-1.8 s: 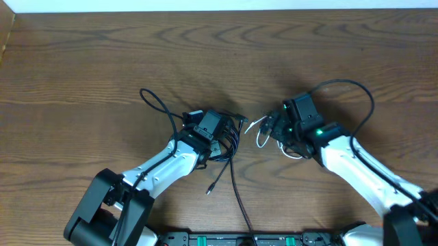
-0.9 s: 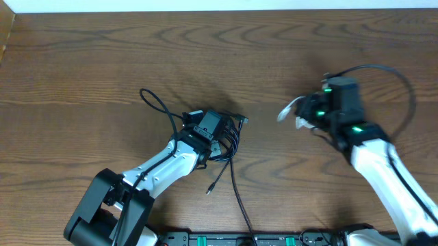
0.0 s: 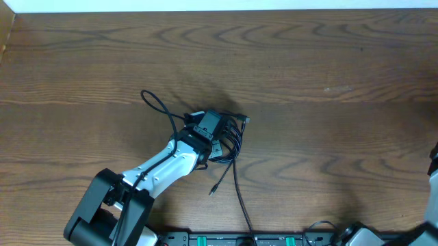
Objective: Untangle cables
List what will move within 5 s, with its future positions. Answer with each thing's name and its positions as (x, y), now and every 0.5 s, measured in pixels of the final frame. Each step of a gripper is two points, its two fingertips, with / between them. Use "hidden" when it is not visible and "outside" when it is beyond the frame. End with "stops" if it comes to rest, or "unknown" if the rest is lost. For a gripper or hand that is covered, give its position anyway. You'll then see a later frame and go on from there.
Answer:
long coiled black cable: (231, 157) (231, 157) (236, 153) (250, 145) (259, 135) (264, 136) (256, 150) (255, 152) (257, 150) (262, 143) (270, 149)
short black USB cable: (230, 145) (230, 145) (235, 141) (249, 132) (258, 120) (263, 122) (254, 137) (252, 139) (253, 137) (260, 124) (272, 131)
robot's left gripper: (205, 148)/(206, 147) (205, 148)/(206, 147) (209, 143)/(211, 143) (232, 132)/(233, 132) (241, 116)/(242, 116) (247, 117)/(248, 117) (247, 142)/(248, 141) (248, 141)/(249, 142) (261, 123)/(261, 123) (270, 113)/(271, 113) (280, 122)/(281, 122)
robot's right gripper: outside outside outside (437, 54)/outside (300, 97)/(323, 108) (267, 116)/(292, 114) (310, 79)/(321, 81) (287, 98)/(301, 99) (271, 130)/(285, 131) (271, 119)/(282, 121) (299, 104)/(306, 108)

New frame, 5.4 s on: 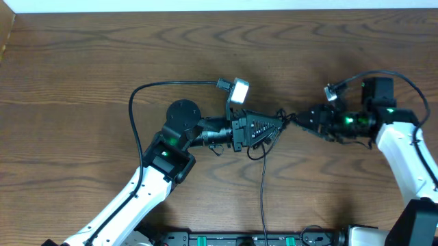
long coiled black cable: (271, 149) (269, 143) (265, 130) (221, 110) (220, 120) (225, 128) (227, 131) (228, 134) (224, 132) (221, 122) (228, 125)
short black USB cable: (274, 132) (272, 122) (268, 99) (220, 75) (229, 89) (241, 101) (242, 106) (244, 111) stops
robot's left gripper: (280, 123)/(281, 123) (279, 115)/(279, 116) (279, 107)/(279, 107) (201, 32)/(202, 32) (222, 50)/(222, 49) (206, 83)/(224, 77) (183, 139)/(209, 128) (197, 150)/(211, 146) (196, 143)/(197, 142) (165, 71)/(166, 70) (147, 111)/(173, 99)
robot's right gripper: (293, 120)/(301, 126) (281, 120)/(291, 119) (259, 92)/(277, 95) (295, 87)/(316, 97) (286, 116)/(305, 120) (259, 139)/(278, 134) (264, 136)/(289, 132) (266, 138)/(290, 135) (267, 138)/(291, 135) (266, 135)/(291, 133) (259, 91)/(280, 89)

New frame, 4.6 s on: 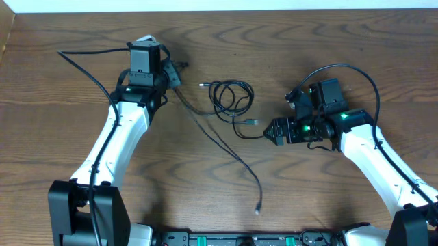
long coiled black cable: (220, 120) (230, 126) (230, 126) (231, 127) (250, 120) (259, 116) (259, 116) (259, 116) (266, 115) (301, 137) (297, 133)
short black USB cable: (242, 113) (243, 114) (242, 116) (246, 121) (258, 109) (264, 103) (264, 103) (264, 103) (275, 97) (314, 94) (313, 87)
robot's left gripper: (162, 70)/(170, 68) (146, 115)/(172, 102) (154, 118)/(178, 102) (155, 119)/(178, 103) (179, 107)/(204, 94) (217, 102)/(243, 98) (205, 99)/(236, 94) (202, 99)/(233, 93) (200, 103)/(231, 98) (211, 107)/(240, 102) (251, 121)/(277, 130)
robot's right gripper: (265, 132)/(290, 130) (257, 88)/(278, 87) (238, 87)/(253, 85) (253, 94)/(253, 94) (281, 69)/(281, 69) (296, 87)/(296, 87) (278, 81)/(297, 84) (283, 93)/(295, 97) (297, 66)/(297, 66) (329, 64)/(329, 64) (326, 50)/(326, 50)

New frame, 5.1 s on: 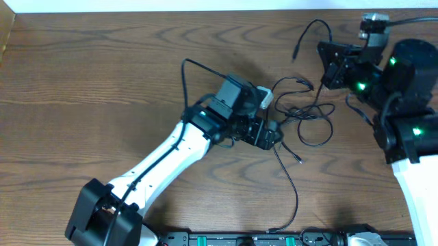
long coiled black cable: (296, 132) (296, 130) (293, 129) (290, 131) (281, 135) (278, 134) (273, 133) stops
short black USB cable: (313, 85) (313, 79) (318, 75) (326, 72) (366, 85) (346, 82) (312, 81) (300, 113) (284, 125) (260, 131) (245, 133)
robot's left gripper: (256, 124)/(282, 137) (263, 106)/(298, 113) (272, 93)/(308, 95) (246, 98)/(278, 96) (213, 101)/(244, 97) (194, 94)/(225, 89) (147, 73)/(186, 54) (191, 69)/(229, 61) (198, 65)/(236, 58) (197, 64)/(234, 57) (196, 65)/(233, 56)
robot's right gripper: (320, 46)/(320, 46) (322, 40)/(322, 40) (320, 44)/(320, 44) (356, 37)/(356, 37) outside outside outside (343, 70)/(343, 70) (312, 82)/(312, 82) (271, 124)/(271, 124) (251, 132)/(251, 130)

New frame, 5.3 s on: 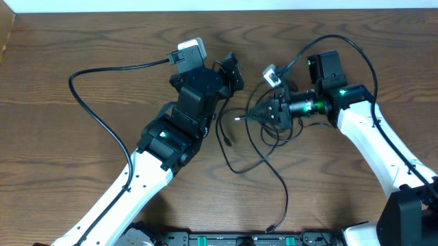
short black USB cable: (245, 132) (301, 82) (327, 91) (327, 103) (303, 111) (303, 111) (303, 111) (304, 110) (330, 102) (355, 98) (359, 101)
robot's left gripper: (196, 65)/(233, 55) (195, 68)/(232, 58) (195, 71)/(231, 61) (195, 71)/(231, 61) (195, 71)/(231, 61) (195, 71)/(231, 61) (195, 71)/(231, 61) (194, 71)/(231, 61) (194, 74)/(230, 64) stops
robot's right gripper: (248, 113)/(248, 113) (345, 24)/(345, 24) outside (417, 59)/outside (357, 66)/(375, 59) (281, 108)/(284, 80) (270, 122)/(270, 94) (257, 109)/(257, 109) (333, 43)/(333, 43) (363, 71)/(363, 71) (374, 85)/(374, 85)

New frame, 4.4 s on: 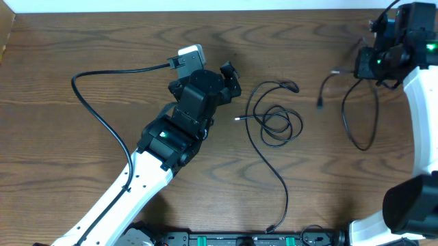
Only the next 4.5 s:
long coiled black cable: (273, 133) (273, 133) (273, 133) (273, 133) (273, 133) (273, 133) (273, 133) (267, 133) (266, 124) (323, 63)
short black USB cable: (355, 98) (358, 100) (364, 97) (391, 76) (419, 70) stops
robot's left gripper: (194, 74)/(230, 65) (193, 75)/(230, 65) (193, 75)/(230, 65) (193, 75)/(230, 65) (193, 75)/(230, 65) (192, 78)/(229, 69) (180, 105)/(217, 99) (176, 114)/(212, 109) stops
robot's right gripper: (362, 67)/(362, 67) (369, 84)/(370, 84) (371, 91)/(371, 91) (423, 56)/(423, 56) outside (401, 62)/(431, 78) (305, 81)/(326, 90) (262, 124)/(287, 118) (283, 109)/(283, 109) (364, 18)/(364, 18)

